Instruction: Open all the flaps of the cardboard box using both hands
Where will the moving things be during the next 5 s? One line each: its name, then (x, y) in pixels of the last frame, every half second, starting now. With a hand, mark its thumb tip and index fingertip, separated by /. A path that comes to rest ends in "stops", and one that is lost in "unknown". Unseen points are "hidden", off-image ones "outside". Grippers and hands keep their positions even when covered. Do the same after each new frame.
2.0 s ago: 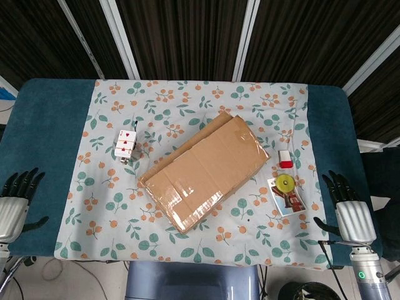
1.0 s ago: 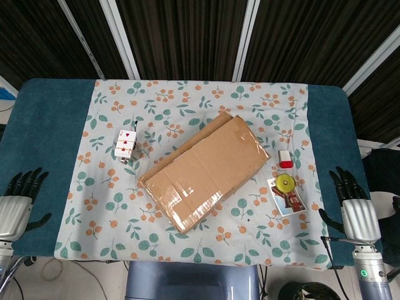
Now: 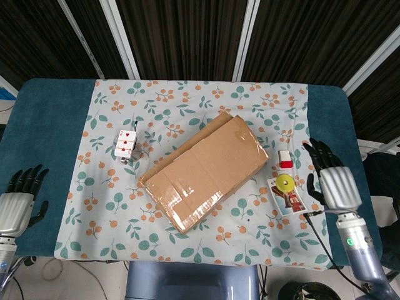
brown cardboard box: (204, 172) (204, 172) (204, 172) (204, 172) (204, 172) (204, 172) (204, 172) (210, 178) (214, 184) (209, 181) (209, 181)
left robot hand: (46, 201)/(48, 169) (46, 201)/(46, 169) (45, 200)/(46, 167) (46, 199)/(46, 167) (47, 199)/(46, 167) (48, 199)/(48, 167) (48, 199)/(47, 167) (47, 200)/(47, 167) (48, 201)/(47, 167) (51, 203)/(48, 167) (70, 190)/(76, 158)
right robot hand: (311, 174)/(303, 143) (245, 134)/(227, 119) (214, 132)/(203, 129) (207, 137)/(201, 139) (213, 136)/(208, 137) (233, 134)/(227, 134) (266, 140)/(259, 140) (293, 155)/(285, 157) (307, 166)/(298, 161) (316, 174)/(310, 150) (329, 181)/(332, 148)

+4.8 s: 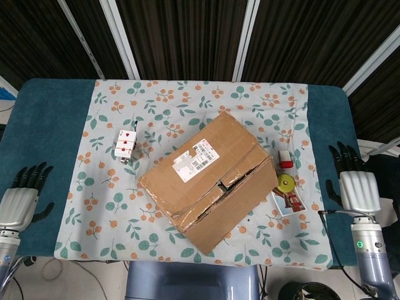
brown cardboard box: (209, 181) (209, 181) (209, 181) (209, 181) (209, 181) (208, 182) (206, 181) (204, 179) (201, 175) (190, 165) (172, 153)
left robot hand: (53, 203)/(53, 166) (97, 171)/(112, 144) (152, 161)/(175, 147) (197, 181)/(216, 176) (214, 193)/(229, 193) (213, 194)/(227, 196) (210, 193)/(224, 196) (207, 190)/(222, 191) (201, 181)/(217, 178) (186, 166)/(202, 160) (167, 158)/(183, 150)
right robot hand: (328, 180)/(329, 146) (331, 183)/(337, 151) (333, 184)/(341, 153) (335, 183)/(344, 152) (336, 182)/(346, 152) stops

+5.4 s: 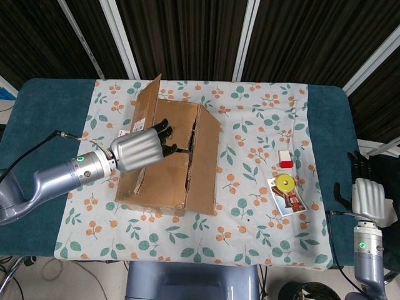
brown cardboard box: (168, 152) (166, 153) (160, 152) (158, 154) stops
left robot hand: (159, 155)/(176, 146) (152, 152)/(172, 142) (130, 146)/(150, 134) (86, 149)/(108, 134) (57, 163)/(72, 133) (47, 180)/(50, 141) (41, 192)/(34, 155) stops
right robot hand: (336, 182)/(348, 152) (337, 182)/(348, 152) (336, 182)/(347, 153) (336, 182)/(347, 153) (334, 182)/(344, 151) (308, 173)/(314, 139) (265, 157)/(261, 125) (214, 140)/(194, 127) (191, 146)/(174, 136) (184, 149)/(168, 140) (181, 150)/(166, 144)

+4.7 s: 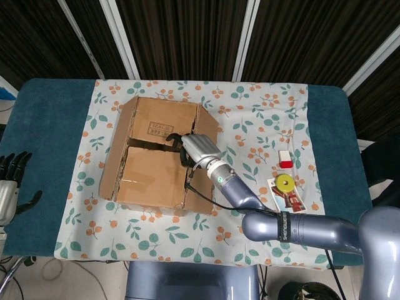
brown cardboard box: (160, 156) (160, 156) (160, 157) (159, 158) (159, 158) (159, 158) (158, 161) (158, 166) stops
left robot hand: (41, 191)/(31, 153) (41, 191)/(31, 153) (42, 191)/(31, 153) (43, 191)/(32, 153) (43, 191)/(33, 152) (43, 191)/(33, 152) (42, 191)/(34, 152) (43, 191)/(34, 153) (46, 190)/(39, 153) (63, 181)/(60, 143) (105, 164)/(111, 126)
right robot hand: (182, 149)/(167, 140) (180, 151)/(166, 147) (177, 152)/(164, 149) (172, 151)/(157, 150) (166, 154)/(148, 154) (161, 165)/(141, 164) (160, 186)/(139, 185) (167, 198)/(146, 194) (209, 179)/(196, 160) (282, 168)/(287, 130) (322, 182)/(334, 148)

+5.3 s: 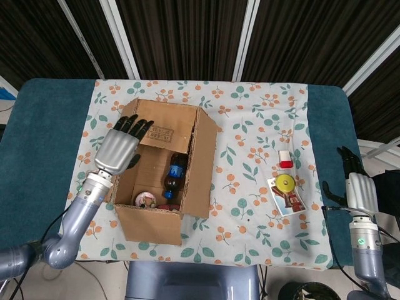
brown cardboard box: (159, 168) (159, 168) (159, 168) (159, 168) (159, 167) (161, 163) (161, 156) (162, 150) (162, 155) (161, 163) (161, 163)
left robot hand: (139, 155)/(153, 121) (148, 174)/(164, 151) (151, 176)/(166, 158) (157, 178)/(169, 160) (162, 166)/(175, 145) (169, 143)/(181, 118) (175, 121)/(186, 95) (183, 106)/(192, 80) (175, 110)/(185, 81) (163, 117)/(174, 86) (87, 158)/(85, 116)
right robot hand: (324, 181)/(338, 148) (327, 181)/(342, 148) (327, 179)/(344, 148) (329, 178)/(346, 146) (330, 177)/(349, 145) (332, 176)/(351, 145) (333, 175)/(352, 144) (334, 175)/(355, 144) (332, 177)/(352, 146) (330, 179)/(348, 148) (326, 186)/(338, 153)

